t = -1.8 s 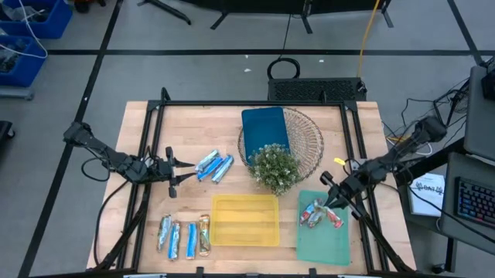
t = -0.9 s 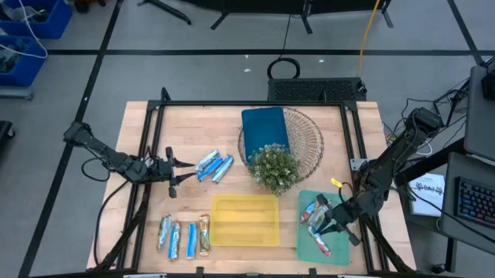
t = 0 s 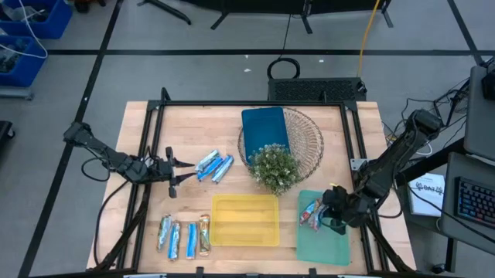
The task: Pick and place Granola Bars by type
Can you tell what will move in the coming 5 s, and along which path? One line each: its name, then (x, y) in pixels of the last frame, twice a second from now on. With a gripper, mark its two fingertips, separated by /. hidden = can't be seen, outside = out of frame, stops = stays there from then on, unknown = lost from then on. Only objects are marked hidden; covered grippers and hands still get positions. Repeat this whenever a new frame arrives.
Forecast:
blue and red granola bar: (318, 219) (321, 219) (319, 227) stops
robot's right gripper: (323, 215)/(323, 215) (326, 219)/(326, 219) (324, 224)/(324, 220) (325, 225)/(325, 220) (315, 192)/(315, 187) (312, 181)/(312, 176) (308, 167)/(308, 162) (307, 152)/(308, 148) stops

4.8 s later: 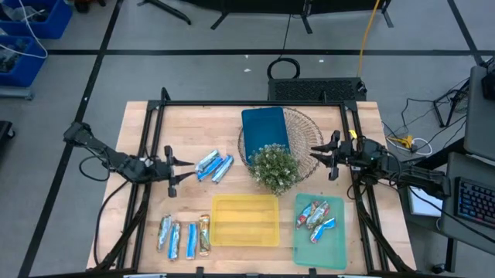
white and blue granola bar: (207, 161) (207, 161) (207, 161) (207, 161) (207, 161) (205, 159) (217, 142) (234, 116) (253, 123) (258, 126) (260, 129)
robot's left gripper: (194, 164)/(195, 172) (194, 163)/(195, 171) (191, 149)/(193, 155) (197, 154)/(201, 158) (202, 163)/(206, 167) (202, 164)/(205, 166) (215, 149)/(215, 149) (234, 120)/(234, 121) (251, 127)/(251, 127) (252, 127)/(253, 129) (253, 125)/(255, 128)

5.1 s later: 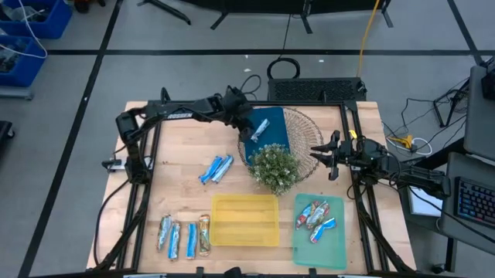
robot's left gripper: (252, 124)/(254, 127) (240, 118)/(241, 122) (217, 151)/(218, 154) (204, 169)/(206, 171) (203, 169)/(206, 173) (203, 174)/(207, 178) (205, 176)/(209, 180) (205, 179)/(209, 182) (206, 178)/(210, 181) (207, 179)/(208, 180) (197, 179)/(197, 180)

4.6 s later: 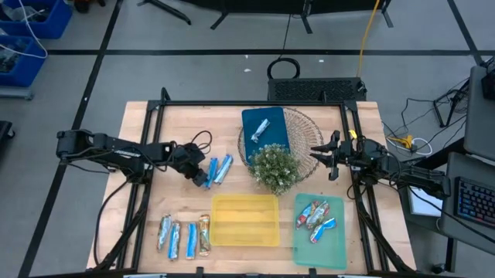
bright blue granola bar: (211, 173) (209, 175) (199, 177) (194, 178) hidden hidden hidden hidden hidden hidden (211, 151)
robot's left gripper: (207, 179)/(207, 180) (198, 180)/(198, 180) (185, 171)/(185, 171) (196, 171)/(196, 173) (197, 179)/(199, 185) (196, 176)/(198, 183) (194, 168)/(196, 175) (194, 166)/(196, 173) (194, 164)/(196, 171) (195, 166)/(195, 167) (211, 154)/(212, 155)

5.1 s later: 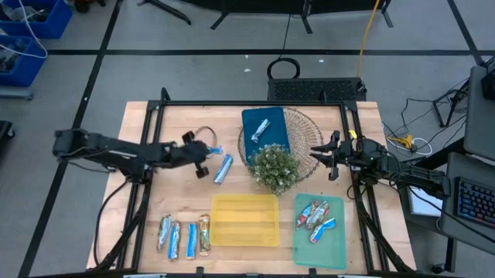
bright blue granola bar: (211, 151) (201, 146) (200, 149) (199, 153) (199, 147) (205, 140) (221, 131) (244, 124) (257, 127) (263, 134) hidden
robot's left gripper: (211, 150)/(211, 151) (206, 145)/(206, 145) (195, 171)/(194, 171) (198, 166)/(197, 166) (204, 140)/(204, 141) (206, 140)/(206, 141) (223, 130)/(224, 131) (247, 123)/(247, 123) (262, 127)/(262, 127) (264, 136)/(264, 136) (264, 137)/(264, 137)

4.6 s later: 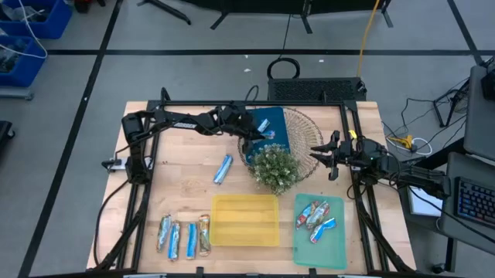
robot's left gripper: (264, 136)/(264, 137) (264, 137)/(264, 137) (265, 135)/(265, 139) (266, 129)/(266, 139) (231, 135)/(234, 145) (213, 147)/(218, 157) (215, 159)/(222, 165) (217, 161)/(224, 167) (219, 167)/(225, 173) stops

